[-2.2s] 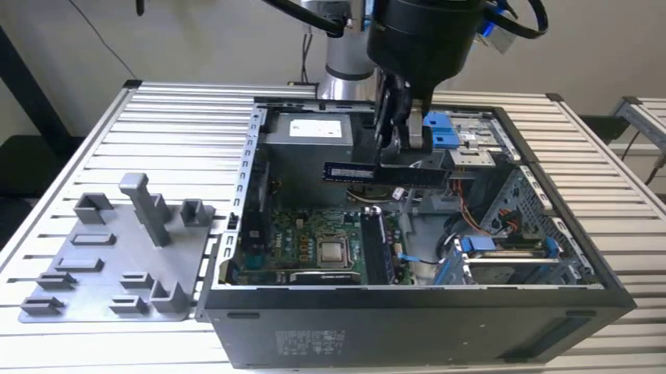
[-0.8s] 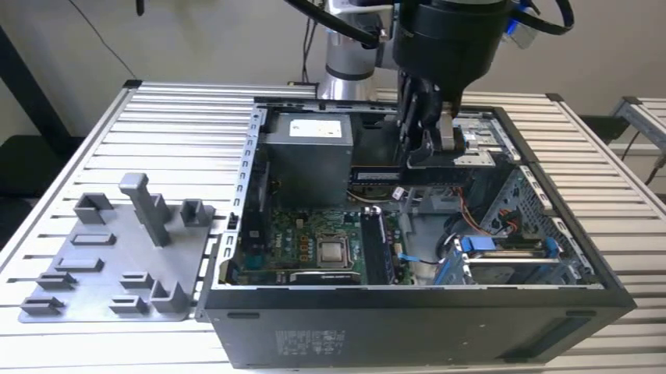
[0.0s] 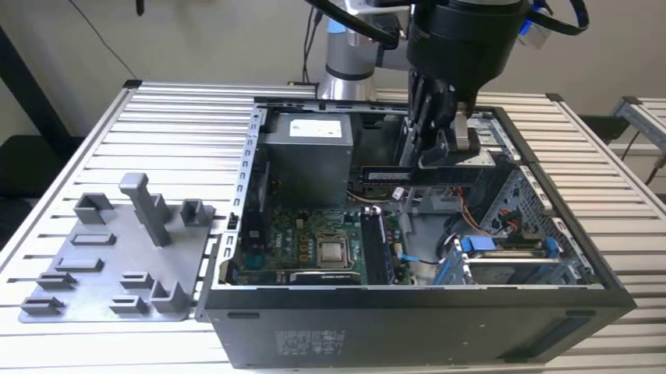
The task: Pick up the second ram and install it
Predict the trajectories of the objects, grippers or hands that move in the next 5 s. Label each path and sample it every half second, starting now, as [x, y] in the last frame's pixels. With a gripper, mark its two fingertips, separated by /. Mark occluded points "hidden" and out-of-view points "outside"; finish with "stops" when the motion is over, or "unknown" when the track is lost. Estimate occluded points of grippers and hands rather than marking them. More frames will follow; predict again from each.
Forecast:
RAM stick: [423, 177] [423, 176] [420, 167] [417, 158] [414, 150] [412, 143] [409, 137] [407, 130] stops
gripper: [425, 162]/[426, 165] [425, 161]/[426, 164] [422, 153]/[423, 155] [418, 142]/[419, 144] [415, 133]/[416, 135] [412, 124]/[413, 127] [409, 117]/[410, 119] [406, 109]/[407, 111] stops

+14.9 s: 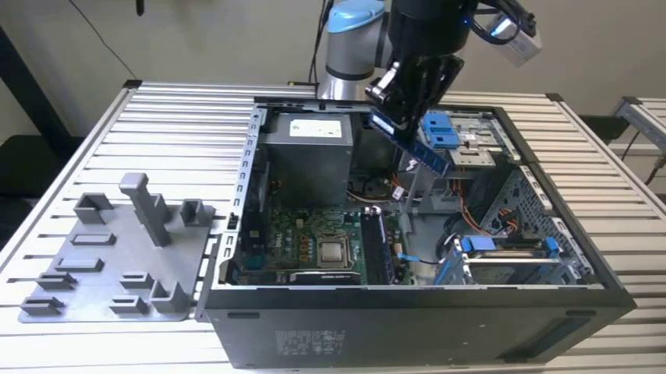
RAM stick: [407, 141] [407, 142] [406, 144] [405, 145] [402, 147] [399, 149] [395, 151] [395, 153] stops
gripper: [410, 118]/[408, 120] [411, 119]/[408, 121] [411, 120]/[408, 122] [411, 122]/[408, 123] [406, 124]/[404, 125] [400, 125]/[398, 126] [399, 126]/[396, 127] [398, 127]/[396, 128] stops

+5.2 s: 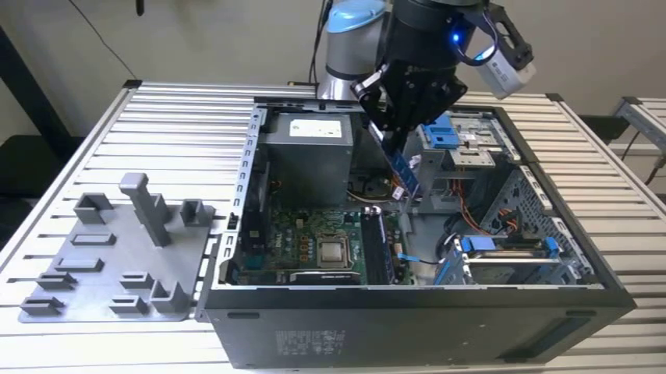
RAM stick: [393, 158] [393, 162] [392, 165] [391, 166] [391, 166] [391, 167] [390, 170] [391, 172] [391, 174] stops
gripper: [397, 133]/[394, 133] [398, 138]/[395, 139] [397, 140]/[394, 141] [397, 141]/[394, 141] [397, 141]/[394, 141] [397, 141]/[394, 141] [396, 142]/[393, 142] [397, 144]/[394, 145] stops

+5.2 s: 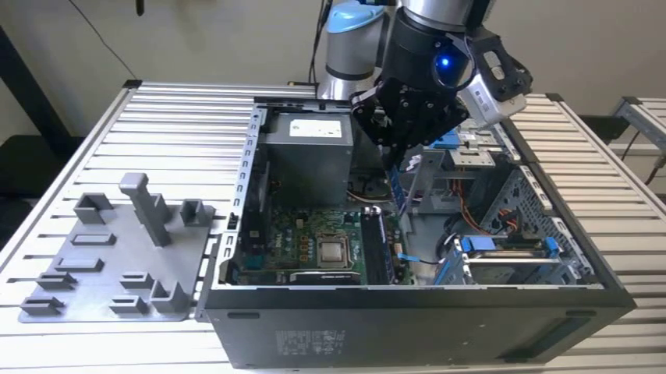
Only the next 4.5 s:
RAM stick: [392, 179] [393, 181] [393, 184] [395, 187] stops
gripper: [398, 149]/[394, 149] [398, 152]/[394, 152] [400, 155]/[396, 155] [402, 158]/[399, 158] stops

